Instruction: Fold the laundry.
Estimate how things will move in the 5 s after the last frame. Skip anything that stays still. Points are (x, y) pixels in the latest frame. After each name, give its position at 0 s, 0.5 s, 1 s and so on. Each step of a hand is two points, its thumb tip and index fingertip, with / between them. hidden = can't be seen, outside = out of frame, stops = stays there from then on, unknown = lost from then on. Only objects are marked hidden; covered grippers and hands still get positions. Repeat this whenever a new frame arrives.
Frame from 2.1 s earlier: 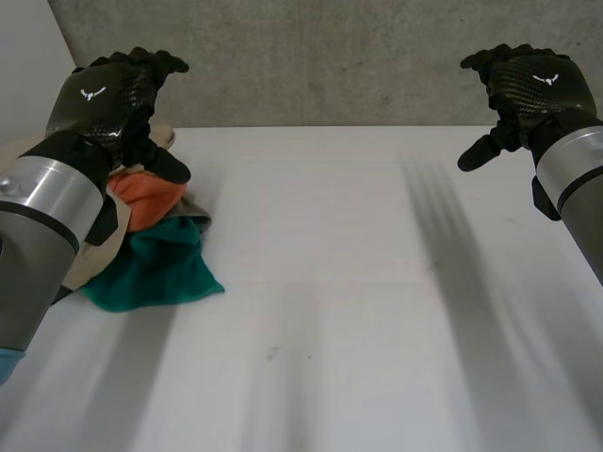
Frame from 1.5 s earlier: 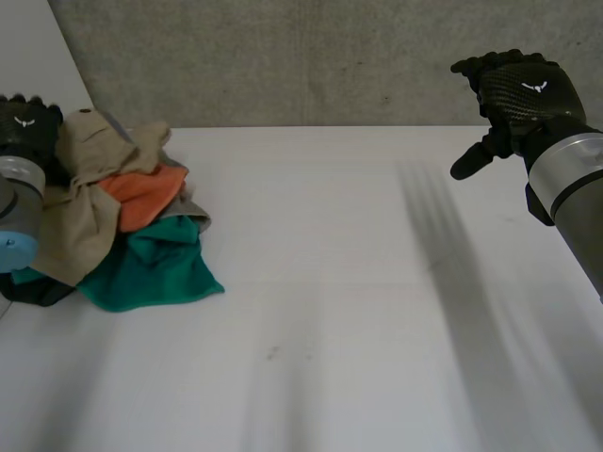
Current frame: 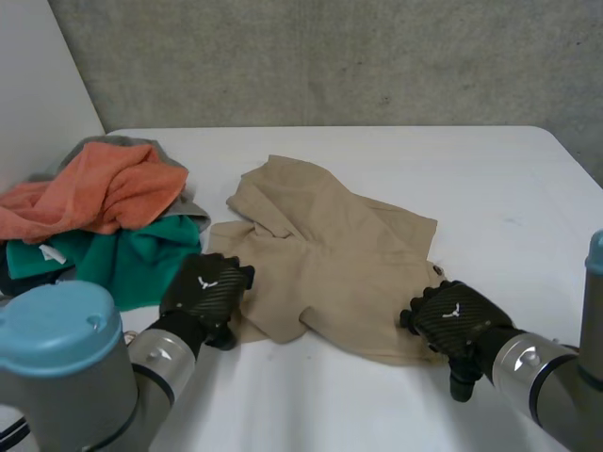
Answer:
khaki shorts: (327, 264) (329, 243) (329, 236) (329, 158) (331, 77) (330, 199) (330, 223) (333, 230) (350, 260) (367, 262) (375, 243)
left robot hand: (230, 343)/(251, 277) (229, 246)/(245, 210) (229, 178)/(240, 157) (229, 162)/(239, 139) outside (220, 273)/(230, 247) (231, 281)/(241, 257) (233, 294)/(246, 272) (214, 296)/(230, 272) (267, 210)/(285, 174) (286, 179)/(313, 98)
right robot hand: (460, 397)/(403, 320) (462, 306)/(427, 260) (470, 215)/(448, 192) (479, 162)/(460, 144) outside (445, 278)/(427, 254) (445, 277)/(427, 254) (453, 285)/(433, 263) (487, 306)/(459, 286) (485, 245)/(463, 212) (465, 208)/(452, 154)

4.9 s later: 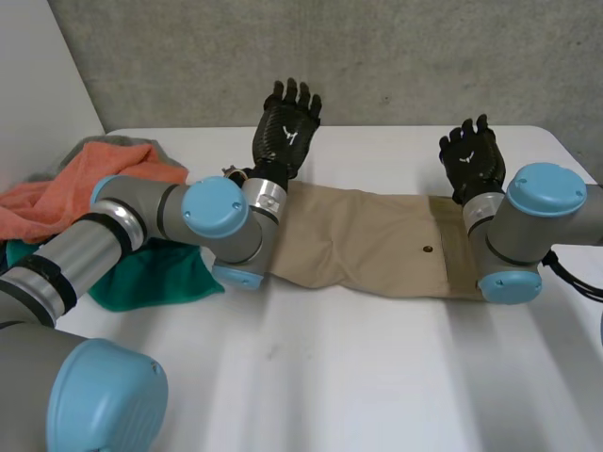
khaki shorts: (372, 243) (388, 246) (381, 248) (367, 269) (367, 271) (367, 271) (366, 268) (480, 198) (535, 186) (562, 190) (562, 190)
orange towel: (97, 193) (97, 193) (97, 193) (97, 193) (97, 193) (97, 193) (97, 193) (97, 193) (97, 193) (105, 187) (143, 159)
left robot hand: (287, 176)/(316, 97) (279, 190)/(305, 104) (257, 190)/(281, 93) (265, 215)/(286, 119) (317, 289)/(336, 215) (338, 236)/(380, 142) (363, 251)/(433, 147) (366, 239)/(445, 126) (363, 223)/(440, 105) (346, 199)/(415, 84) (270, 131)/(309, 51)
right robot hand: (457, 199)/(444, 139) (499, 246)/(485, 212) (415, 273)/(388, 247) (368, 298)/(315, 257) (411, 295)/(381, 232) (449, 309)/(426, 234) (417, 308)/(398, 257) (525, 208)/(519, 179) outside outside outside

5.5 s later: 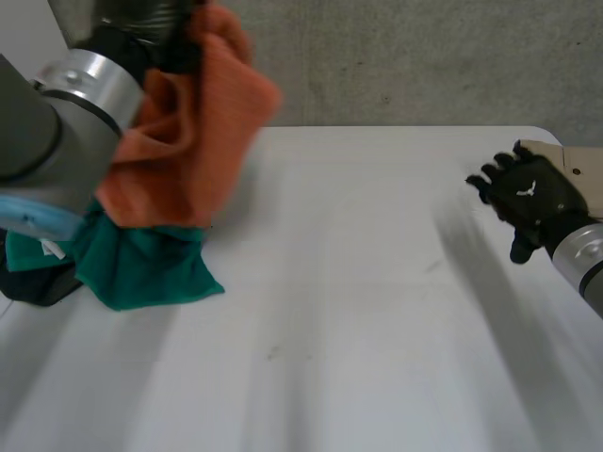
orange towel: (181, 130) (351, 281) (348, 261) (345, 242) (370, 228) (435, 222) (429, 184) (405, 201) (367, 163) (368, 84) (334, 177)
left robot hand: (194, 62)/(204, 19) (321, 235)/(351, 147) (281, 240)/(312, 164) (241, 244)/(272, 180) (214, 235)/(243, 179) (208, 206)/(231, 150) (293, 275)/(310, 226) (230, 192)/(236, 162) (181, 171)/(195, 134) outside (164, 256)/(176, 231)
right robot hand: (517, 259)/(468, 180) (512, 234)/(471, 147) (479, 199)/(444, 135) (446, 164)/(417, 124) (451, 132)/(428, 104) (515, 103)/(497, 72) outside (582, 87)/(567, 52) (567, 186)/(548, 158) outside (479, 262)/(464, 238)

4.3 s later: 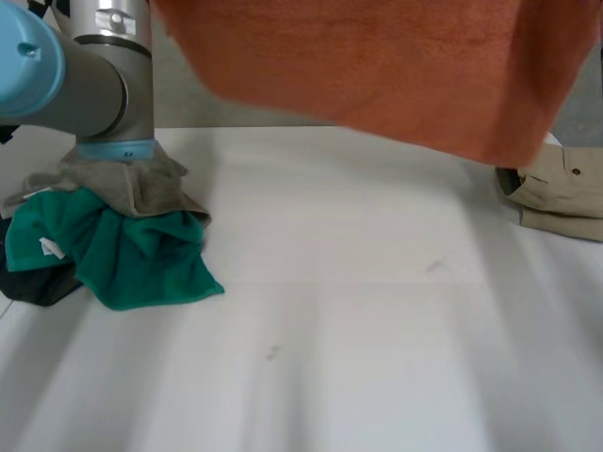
orange towel: (382, 47) (348, 140) (321, 218) (325, 232) (328, 223) (349, 234) (364, 107) (367, 115) (367, 292) (370, 289) (357, 270)
left robot hand: outside outside (164, 255)/(176, 230) (161, 252)/(174, 225) (150, 233)/(164, 207) (140, 205)/(153, 182) outside outside (170, 348)/(195, 306) (155, 339)/(177, 303) (122, 300)/(142, 266)
right robot hand: outside outside (485, 266)/(470, 241) (506, 284)/(489, 251) (508, 247)/(499, 225) (565, 180)/(553, 164) outside outside (598, 325)/(563, 301) (591, 305)/(560, 280) (586, 294)/(558, 267)

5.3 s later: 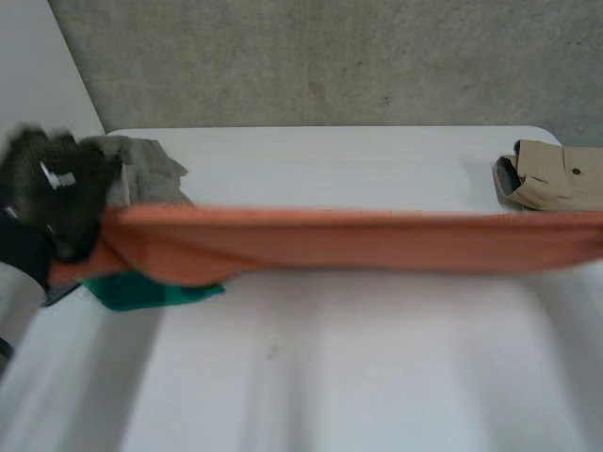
orange towel: (334, 243) (377, 256) (349, 28) (347, 204) (377, 294) (381, 262) (382, 264) (393, 264) (426, 269) (406, 277) (385, 279)
left robot hand: (85, 250)/(106, 212) (167, 220)/(183, 193) outside (201, 239)/(215, 209) (165, 339)/(193, 299) (208, 248)/(224, 219) (221, 243)/(252, 175) (206, 267)/(243, 187) (201, 265)/(234, 179) (206, 256)/(237, 164) (268, 276)/(300, 192)
right robot hand: outside (601, 217)/(594, 190) outside (522, 235)/(505, 213) (601, 311)/(599, 279) (557, 229)/(543, 202) (562, 253)/(531, 189) (589, 304)/(551, 245) (582, 193)/(562, 168) (443, 264)/(394, 220) (422, 314)/(374, 264)

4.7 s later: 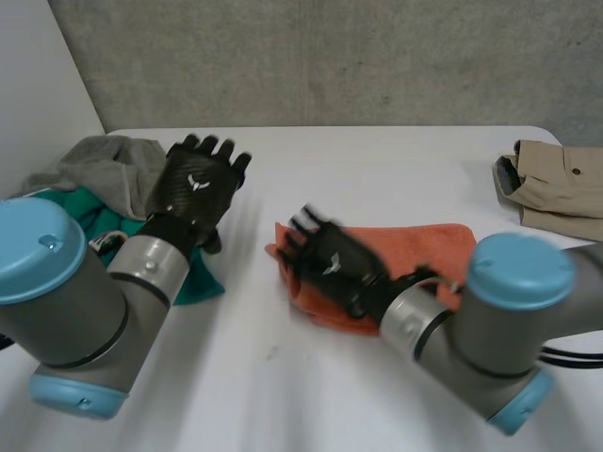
orange towel: (382, 279) (387, 280) (364, 279) (341, 282) (333, 284) (327, 286) (322, 288) (320, 275) (379, 179) (475, 173) (572, 168)
left robot hand: (215, 250)/(246, 156) (304, 293)/(336, 215) (281, 277)/(311, 186) (245, 227)/(264, 126) (289, 299)/(304, 213) (323, 279)/(366, 185) (352, 260)/(424, 152) (350, 258)/(417, 156) (333, 222)/(399, 114) (340, 223)/(408, 112) (347, 224)/(416, 109)
right robot hand: (351, 311)/(282, 254) (469, 316)/(435, 270) (434, 259)/(404, 222) (360, 271)/(305, 201) (385, 296)/(351, 221) (374, 334)/(335, 254) (351, 359)/(301, 279) (349, 326)/(311, 267) (403, 192)/(381, 155) outside outside

